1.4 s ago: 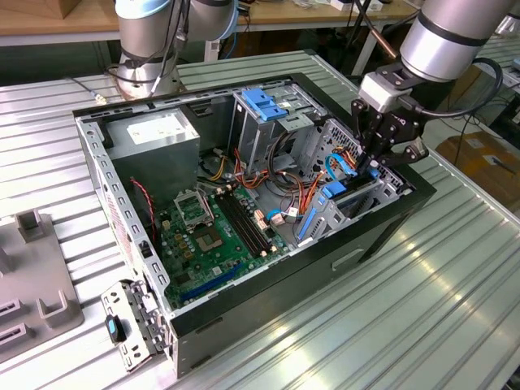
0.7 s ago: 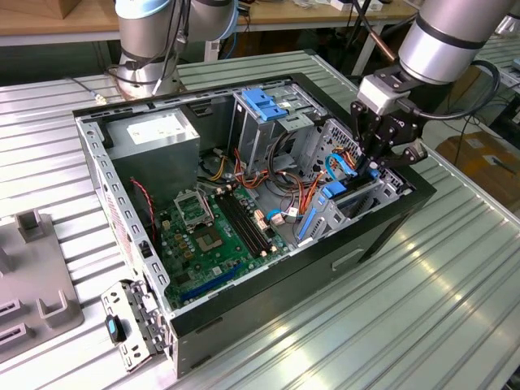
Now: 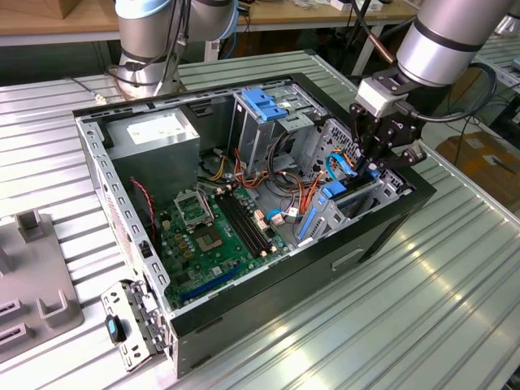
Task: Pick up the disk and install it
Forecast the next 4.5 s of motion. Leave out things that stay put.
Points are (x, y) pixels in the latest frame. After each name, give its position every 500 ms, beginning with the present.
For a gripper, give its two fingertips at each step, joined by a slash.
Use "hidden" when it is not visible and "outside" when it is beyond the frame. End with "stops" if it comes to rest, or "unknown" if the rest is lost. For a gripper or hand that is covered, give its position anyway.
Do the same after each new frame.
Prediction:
gripper: (362, 169)/(365, 172) (361, 169)/(364, 172) (359, 167)/(367, 175) (357, 165)/(368, 176) (357, 165)/(368, 176) (358, 165)/(369, 176) (360, 161)/(371, 172) (364, 154)/(376, 166) stops

